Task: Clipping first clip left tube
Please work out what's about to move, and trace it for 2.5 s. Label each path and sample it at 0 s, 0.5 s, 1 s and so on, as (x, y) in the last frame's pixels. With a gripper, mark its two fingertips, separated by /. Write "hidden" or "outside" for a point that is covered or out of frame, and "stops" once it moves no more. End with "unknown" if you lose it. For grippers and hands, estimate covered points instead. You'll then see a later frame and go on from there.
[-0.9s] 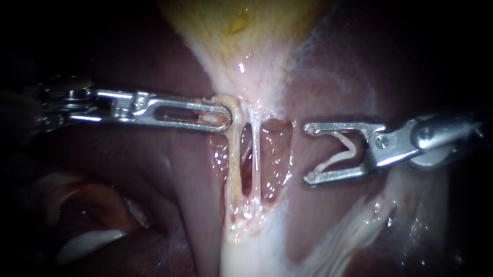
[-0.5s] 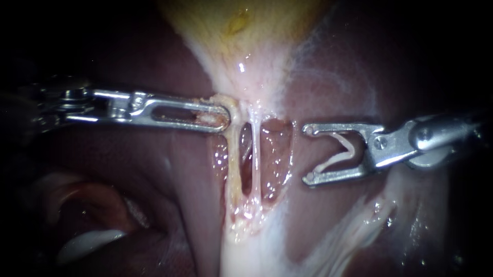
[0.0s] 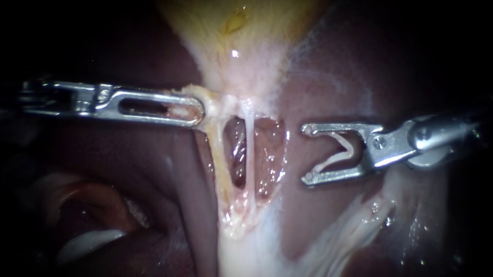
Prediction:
white surgical clip: (335, 152) (316, 159) (270, 176) (244, 182) (226, 195) (215, 202)
right gripper: (301, 129)/(302, 181) (284, 136)/(285, 187) (242, 155)/(240, 203) (219, 162)/(214, 206) (199, 175)/(196, 219) (187, 182)/(186, 226)

